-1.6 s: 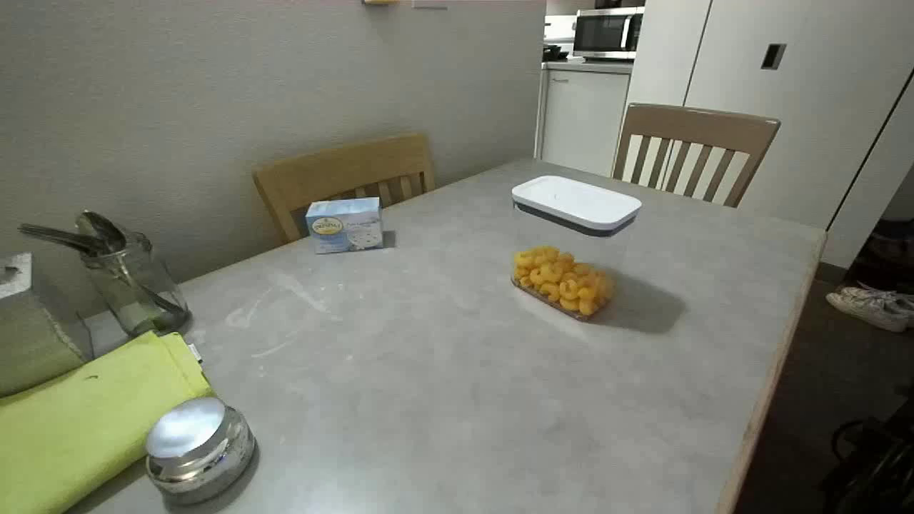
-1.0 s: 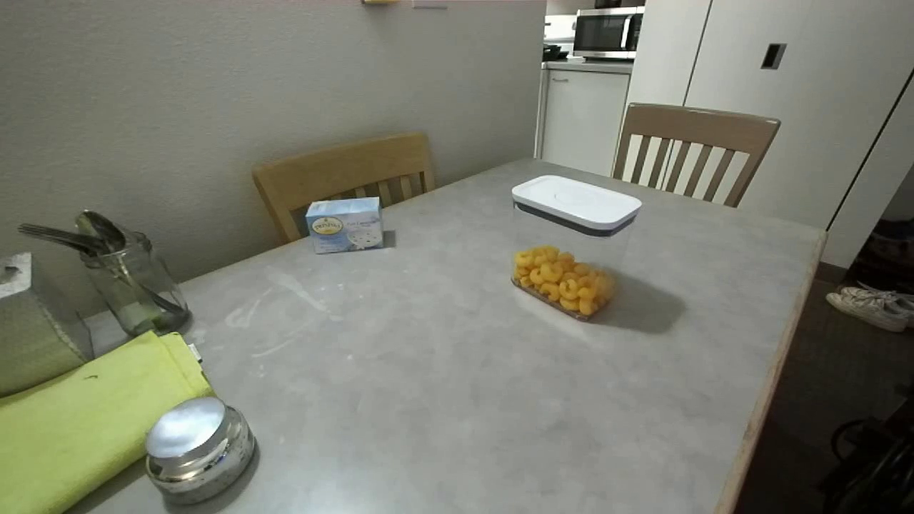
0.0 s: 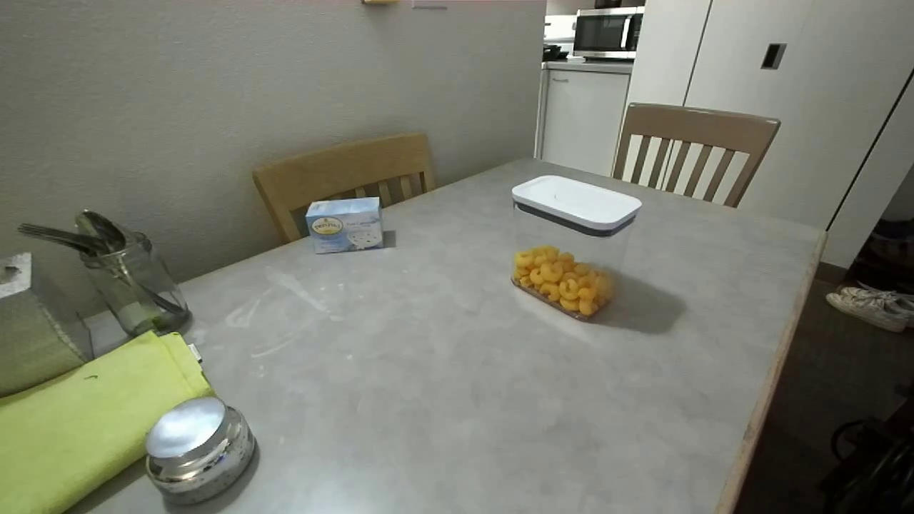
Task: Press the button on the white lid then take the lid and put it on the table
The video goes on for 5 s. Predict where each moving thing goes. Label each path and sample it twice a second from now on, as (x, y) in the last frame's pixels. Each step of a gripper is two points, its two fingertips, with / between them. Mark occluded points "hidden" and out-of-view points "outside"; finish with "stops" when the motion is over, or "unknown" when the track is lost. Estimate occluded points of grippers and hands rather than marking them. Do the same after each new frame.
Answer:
gripper: outside outside outside (888, 2)/(900, 24) outside/(815, 22) (689, 17)/(676, 27) (651, 33)/(629, 40) (634, 59)/(606, 62) (595, 87)/(561, 90) (580, 100)/(546, 104) (575, 116)/(554, 119)

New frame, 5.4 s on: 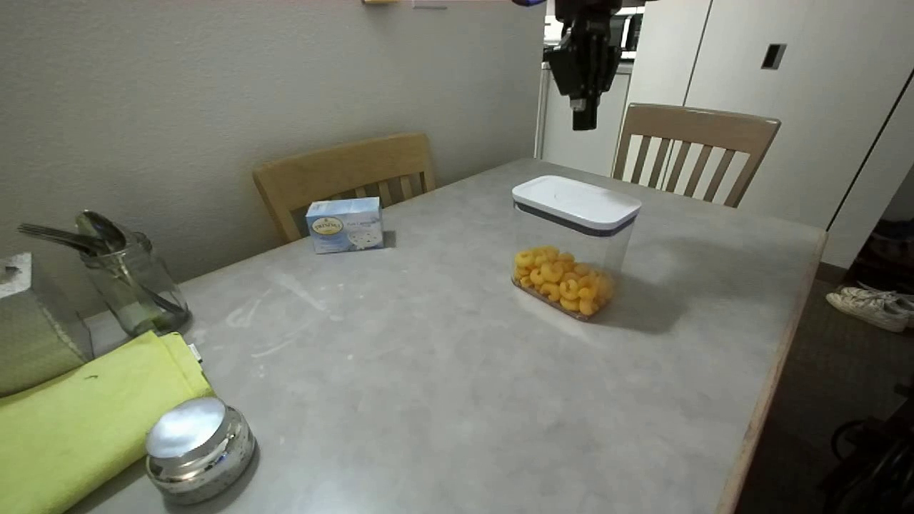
gripper: (586, 129)/(581, 130) (599, 149)/(599, 149) (589, 180)/(588, 180) (589, 187)/(589, 188) (592, 184)/(592, 184) (584, 196)/(584, 196) (578, 195)/(578, 195) (589, 195)/(589, 195) (597, 194)/(597, 194) (586, 188)/(586, 188) (559, 186)/(559, 186)

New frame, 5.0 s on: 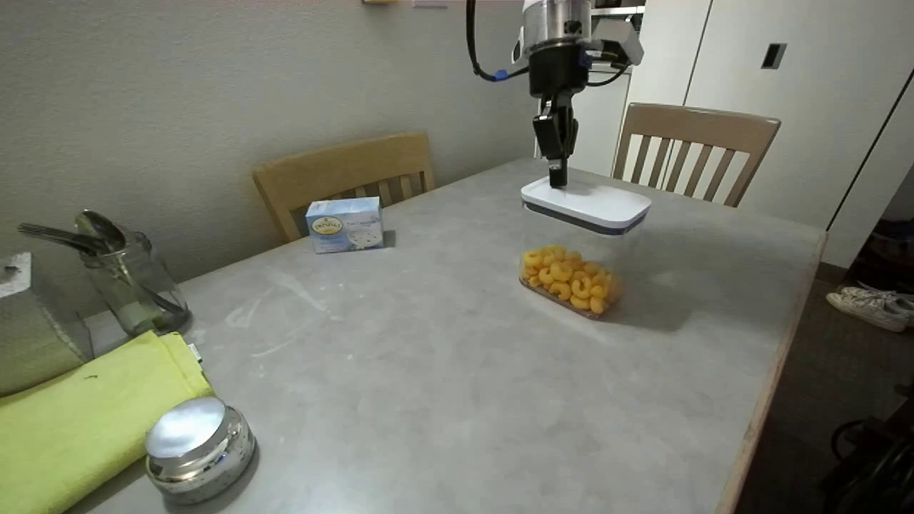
clear snack container with white lid: (580, 244) (587, 244) (601, 254) stops
gripper: (559, 186)/(559, 186) (568, 185)/(568, 185) (581, 190)/(581, 190) (578, 176)/(578, 176) (615, 167)/(615, 167) (632, 191)/(632, 191) (630, 193)/(630, 194) (613, 193)/(613, 193) (595, 197)/(595, 197) (588, 193)/(588, 193) (587, 193)/(587, 193)

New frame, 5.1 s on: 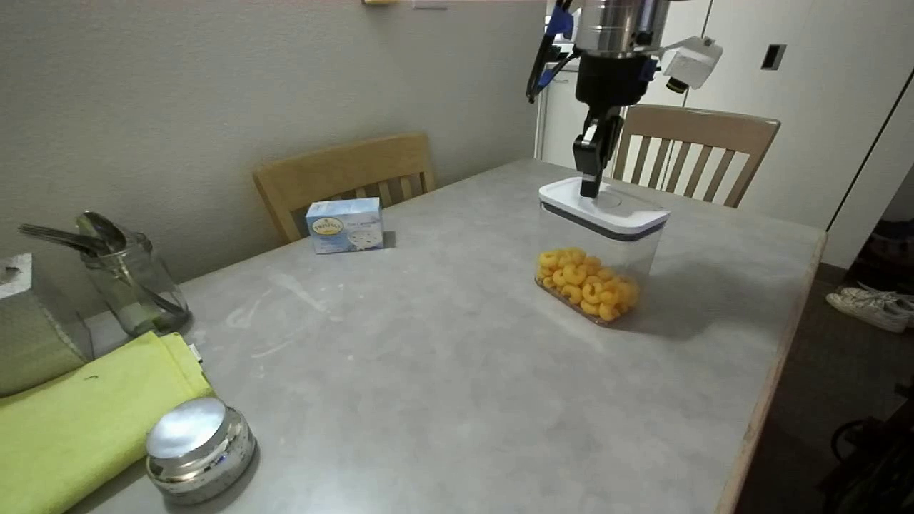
clear snack container with white lid: (598, 248) (598, 248) (608, 252) (613, 254) (616, 255) stops
gripper: (588, 193)/(587, 193) (588, 193)/(588, 193) (597, 195)/(596, 195) (603, 196)/(603, 196) (605, 197)/(605, 197) (610, 199)/(610, 199) (618, 196)/(615, 198) (624, 190)/(614, 199) (624, 188)/(614, 197) (623, 196)/(623, 196) (641, 198)/(640, 199)

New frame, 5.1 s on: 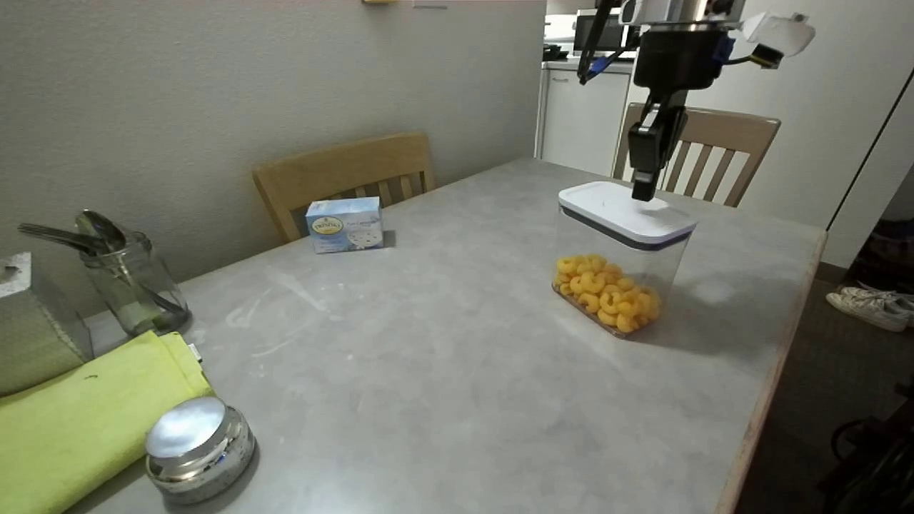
clear snack container with white lid: (621, 258) (621, 258) (621, 258) (601, 250) (597, 241) (601, 238) (609, 242) stops
gripper: (640, 198)/(640, 198) (637, 195)/(637, 195) (635, 208)/(635, 208) (613, 205)/(612, 206) (605, 197)/(605, 197) (611, 197)/(611, 197) (614, 198)/(614, 198) (648, 182)/(633, 195) (647, 126)/(620, 154) (645, 103)/(612, 125) (636, 122)/(600, 138)

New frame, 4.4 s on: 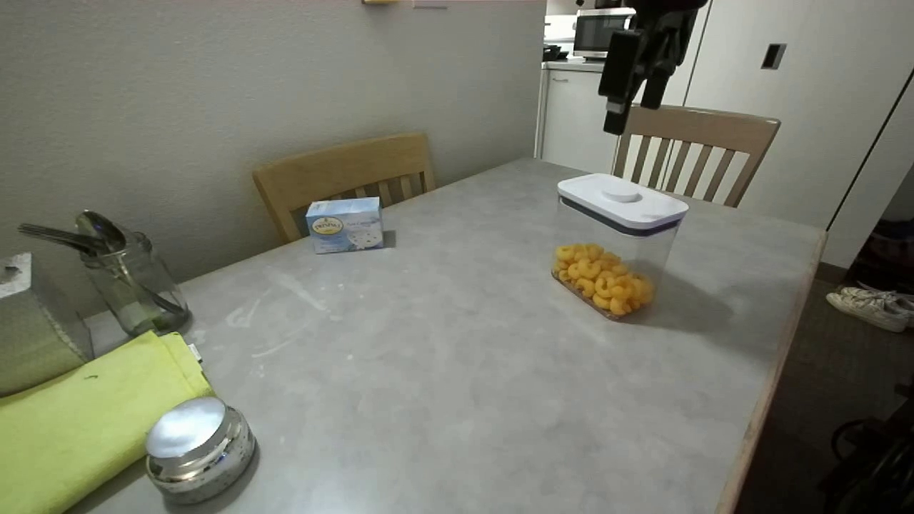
gripper: (645, 106)/(614, 130) (637, 110)/(601, 126) (631, 162)/(595, 179) (629, 163)/(594, 181) (634, 158)/(597, 174) (630, 160)/(591, 172) (625, 176)/(593, 187) (617, 183)/(600, 188) (625, 177)/(595, 187) (631, 176)/(594, 186) (625, 186)/(598, 193)

